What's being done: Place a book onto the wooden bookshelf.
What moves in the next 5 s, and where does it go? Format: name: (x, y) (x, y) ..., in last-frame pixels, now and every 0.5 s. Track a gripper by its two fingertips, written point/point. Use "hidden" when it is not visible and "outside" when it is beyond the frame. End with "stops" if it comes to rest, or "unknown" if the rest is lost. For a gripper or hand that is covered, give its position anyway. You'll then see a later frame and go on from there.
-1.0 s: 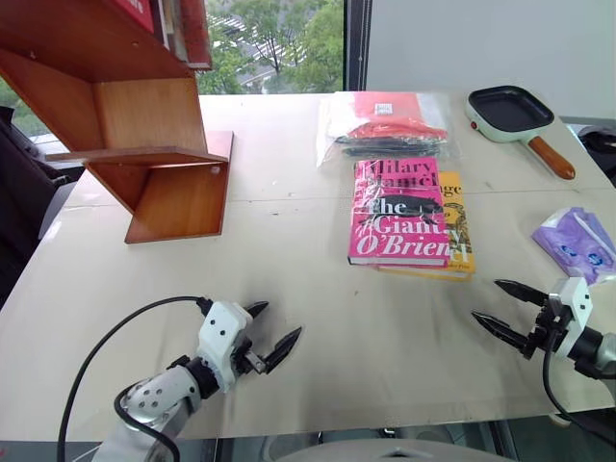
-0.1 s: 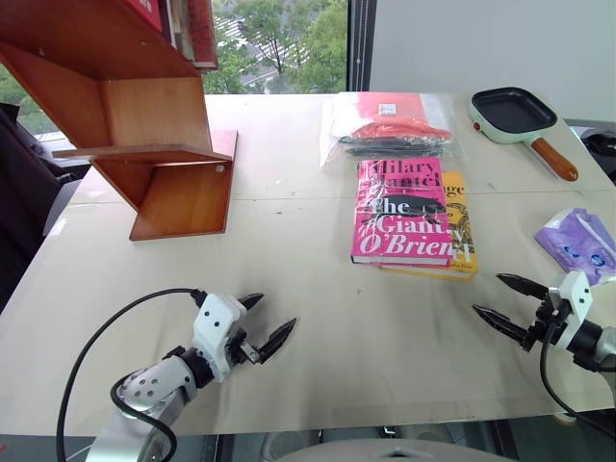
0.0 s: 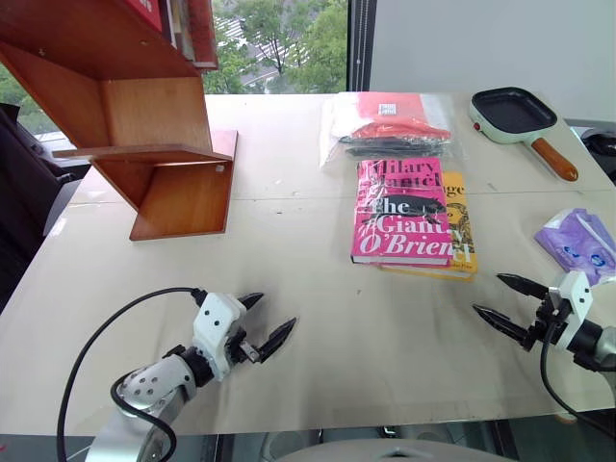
pink book: (401, 211) (403, 211) (402, 209) (406, 209) (417, 208) (435, 156) (368, 87) (254, 84) (138, 119) (113, 127) (112, 141)
yellow book: (426, 223) (428, 223) (429, 222) (432, 222) (442, 217) (444, 216) (444, 216) (446, 215) (444, 215) (427, 212) (426, 212)
left gripper: (265, 294)/(296, 317) (279, 251)/(301, 265) (350, 210)/(345, 216) (384, 208)/(375, 223) (401, 212)/(395, 224) (411, 180)/(405, 193) (320, 82)/(316, 94) (209, 73)/(208, 89) (101, 114)/(101, 132) (77, 121)/(79, 142) (24, 130)/(56, 173)
right gripper: (496, 275)/(472, 305) (494, 272)/(491, 277) (507, 274)/(498, 290) (539, 264)/(504, 313) (538, 259)/(502, 309) (535, 236)/(501, 284) (513, 178)/(510, 221) (490, 151)/(499, 196) (470, 132)/(481, 179) (475, 128)/(481, 176) (488, 129)/(492, 177)

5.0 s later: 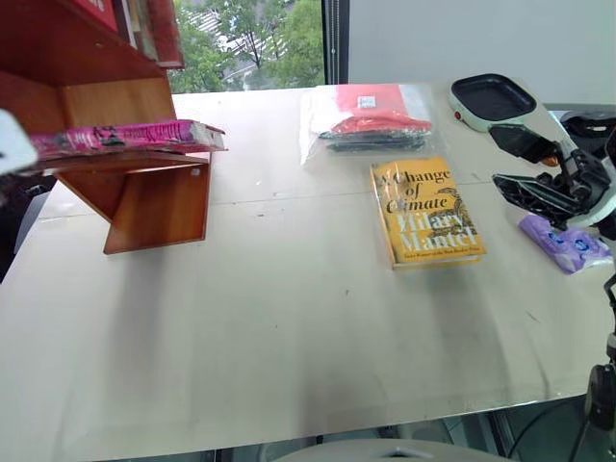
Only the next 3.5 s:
pink book: (112, 141) (114, 137) (116, 136) (124, 134) (134, 130) (130, 131) stops
yellow book: (426, 212) (430, 212) (434, 213) (436, 213) (442, 214) stops
left gripper: (24, 130)/(56, 173) outside (5, 135)/(46, 149) (250, 174)/(279, 186) (319, 130)/(314, 145) (280, 164)/(292, 181) (260, 223)/(287, 242) (241, 303)/(277, 322)
right gripper: (488, 129)/(492, 177) (478, 136)/(485, 182) (477, 152)/(484, 197) (494, 158)/(496, 204) (497, 158)/(496, 205) (489, 191)/(483, 237) (479, 237)/(470, 281) (476, 282)/(459, 320)

